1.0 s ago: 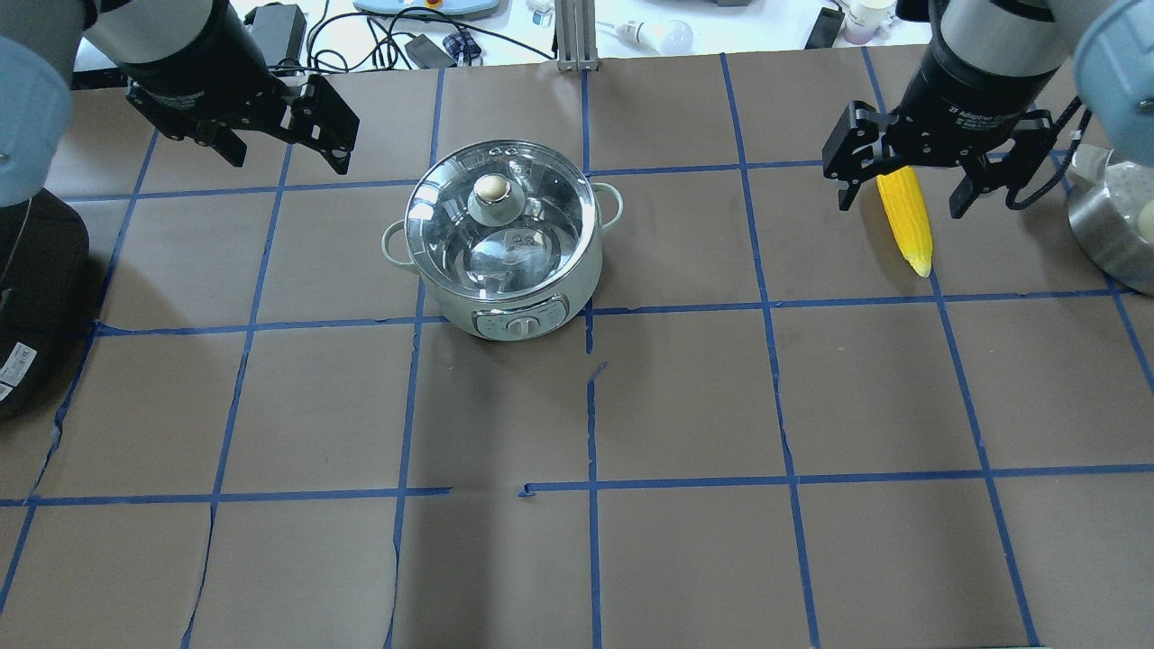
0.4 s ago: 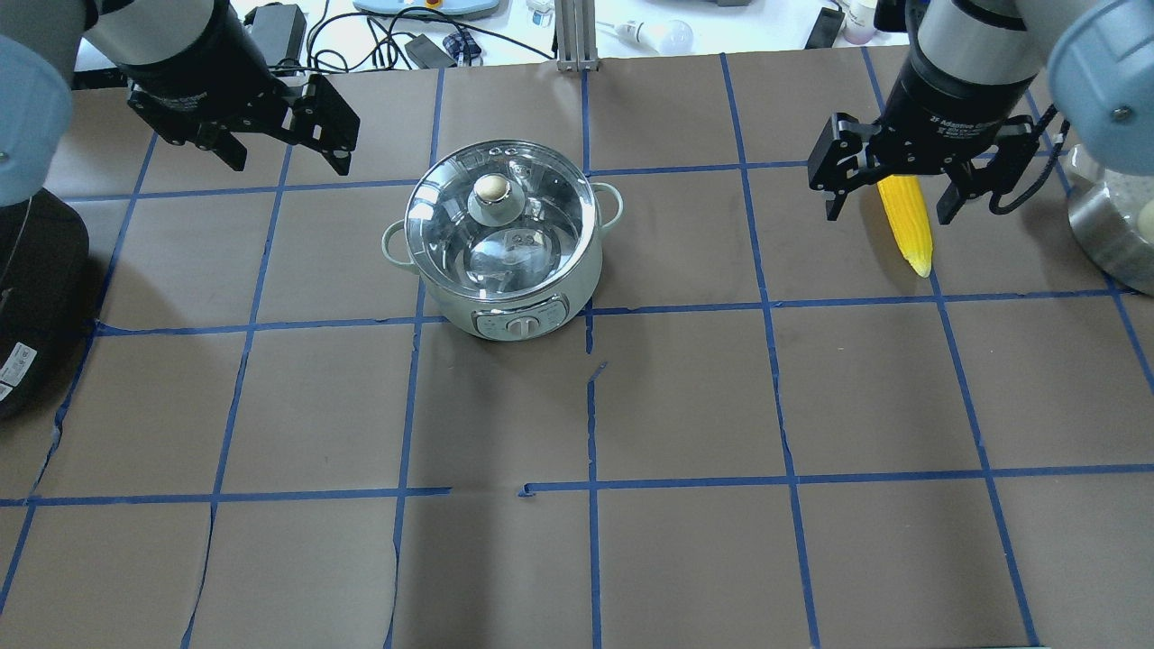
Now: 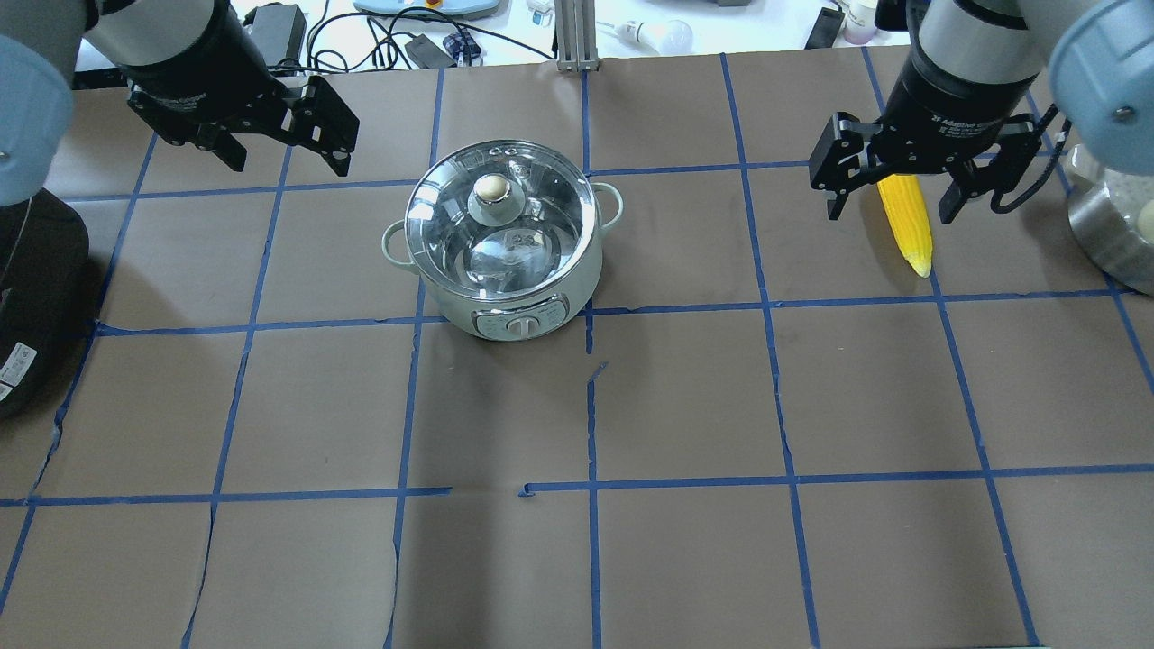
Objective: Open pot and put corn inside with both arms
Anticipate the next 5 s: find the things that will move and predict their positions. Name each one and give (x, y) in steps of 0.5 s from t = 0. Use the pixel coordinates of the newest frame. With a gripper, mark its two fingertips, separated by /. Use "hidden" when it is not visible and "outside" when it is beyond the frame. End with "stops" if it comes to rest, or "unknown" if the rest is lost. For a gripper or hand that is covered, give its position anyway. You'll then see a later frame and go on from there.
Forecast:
glass pot lid: (499, 218) (499, 218) (499, 218) (499, 218) (499, 218) (499, 218) (499, 218) (499, 218) (499, 218) (498, 211) (463, 192)
robot's left gripper: (248, 164)/(343, 168) (254, 161)/(348, 163) (263, 172)/(354, 170) (262, 158)/(355, 152) (259, 161)/(352, 154) (280, 155)/(368, 148) (399, 176)/(473, 164) (446, 196)/(515, 185) (462, 202)/(522, 193) (478, 196)/(514, 192) (441, 169)/(481, 164)
robot's right gripper: (835, 212)/(937, 215) (834, 213)/(936, 216) (831, 212)/(932, 215) (845, 216)/(947, 218) (844, 220)/(946, 220) (838, 218)/(938, 220) (878, 180)/(970, 185) (910, 158)/(987, 162) (889, 176)/(956, 183) (871, 197)/(933, 205) (874, 215)/(928, 223)

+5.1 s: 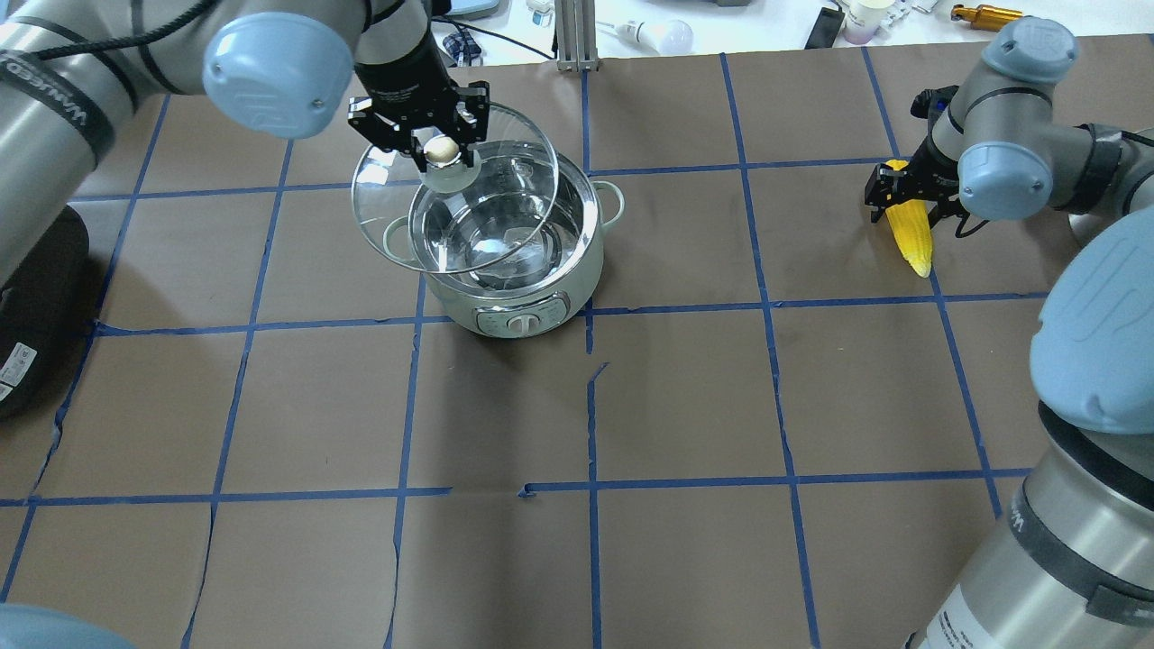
glass pot lid: (454, 187) (341, 184) (264, 243) (252, 270) (256, 288) stops
yellow corn cob: (909, 216) (914, 202) (823, 177) (686, 192) (541, 217) (485, 230) (488, 236) (508, 236) stops
robot's left gripper: (424, 166)/(464, 160) (280, 166)/(318, 160) (217, 229)/(251, 223) (220, 267)/(252, 265) (225, 277)/(257, 277) (197, 283)/(257, 280) (191, 278)/(252, 275) (193, 274)/(254, 271) (199, 234)/(267, 228) (265, 195)/(347, 187) (294, 225)/(386, 222)
robot's right gripper: (876, 216)/(926, 224) (899, 196)/(927, 200) (814, 165)/(843, 171) (638, 151)/(662, 158) (510, 196)/(534, 205) (475, 231)/(499, 236) (484, 230)/(506, 234) (482, 189)/(543, 200) (547, 138)/(619, 151) (711, 118)/(796, 130) (833, 130)/(934, 136)

